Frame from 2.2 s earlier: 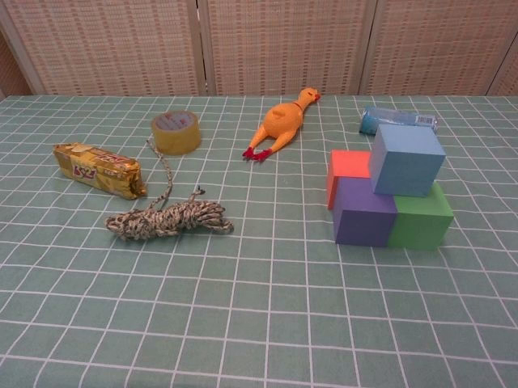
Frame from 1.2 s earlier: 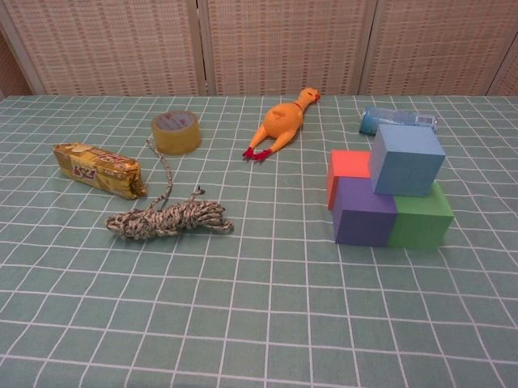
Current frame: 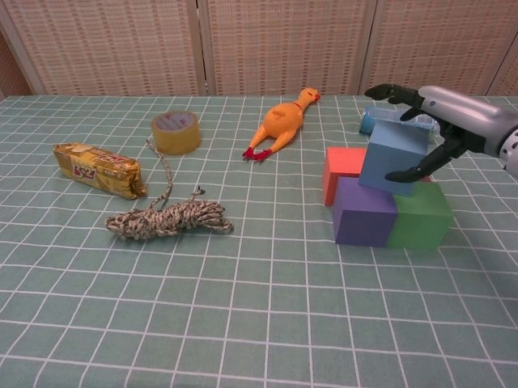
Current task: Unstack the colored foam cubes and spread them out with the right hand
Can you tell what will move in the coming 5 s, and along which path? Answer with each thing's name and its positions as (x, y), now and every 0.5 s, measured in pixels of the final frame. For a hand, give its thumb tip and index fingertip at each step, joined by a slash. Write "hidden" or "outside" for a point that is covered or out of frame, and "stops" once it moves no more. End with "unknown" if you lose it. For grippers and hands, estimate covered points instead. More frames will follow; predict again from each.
blue foam cube: (393, 157) (399, 151) (502, 144) hidden hidden hidden hidden hidden hidden hidden hidden
green foam cube: (417, 215) (417, 215) (417, 215) (417, 215) (417, 215) (417, 215) (417, 215) (404, 216) (397, 218) stops
crimson foam cube: (400, 180) (400, 180) (400, 180) (400, 180) (400, 180) (400, 180) (400, 180) (377, 179) (357, 178) stops
purple foam cube: (364, 212) (364, 213) (364, 213) (364, 213) (364, 213) (364, 213) (364, 213) (351, 215) (344, 215) stops
orange foam cube: (350, 176) (350, 176) (350, 176) (350, 176) (350, 176) (350, 176) (350, 176) (331, 174) (314, 170) stops
right robot hand: (386, 176)/(366, 93) (381, 171)/(370, 127) (487, 168)/(474, 122) outside (514, 201)/(502, 141) (492, 204)/(480, 177) (452, 209)/(439, 187) (435, 222)/(406, 180) (420, 244)/(384, 170) (428, 235)/(391, 159) (432, 237)/(396, 158)

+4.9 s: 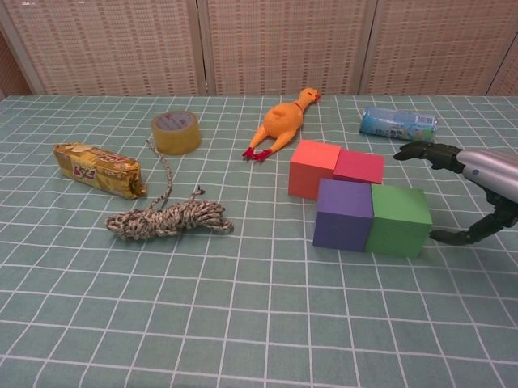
green foam cube: (397, 221) (397, 221) (398, 221) (403, 225) (448, 235) (502, 258) (495, 261) stops
purple foam cube: (343, 215) (343, 215) (343, 215) (342, 216) (342, 216) (342, 216) (342, 216) (342, 216) (342, 216) (335, 214) (332, 213)
right robot hand: (430, 234)/(394, 157) (437, 244)/(403, 160) (411, 253)/(383, 187) (408, 254)/(384, 192) (455, 264)/(426, 199) (516, 277)/(475, 203) (493, 248)/(449, 164) (420, 216)/(395, 138) (382, 209)/(361, 144) (360, 200)/(343, 146) (357, 186)/(344, 143)

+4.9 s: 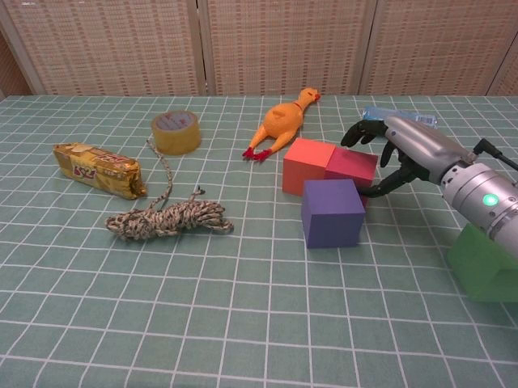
crimson foam cube: (350, 177) (356, 180) (356, 181) (354, 180) (351, 170) (378, 153) (461, 124) (456, 164) (454, 175) stops
right robot hand: (355, 191)/(342, 145) (376, 152)/(362, 132) (388, 180)/(373, 121) (371, 208)/(357, 146) (366, 194)/(356, 142) (394, 177)/(386, 123) (477, 145)/(470, 91) (475, 182)/(461, 135) (445, 181)/(423, 101) (388, 223)/(354, 141) (345, 239)/(313, 172)

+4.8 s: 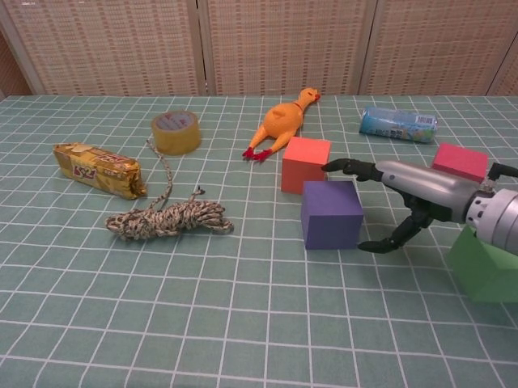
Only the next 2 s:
purple foam cube: (331, 215) (331, 213) (345, 215) (382, 264) (376, 270)
right robot hand: (359, 247)/(322, 168) (324, 228)/(300, 179) (335, 227)/(319, 184) (378, 281)/(348, 234) (418, 273)/(360, 178)

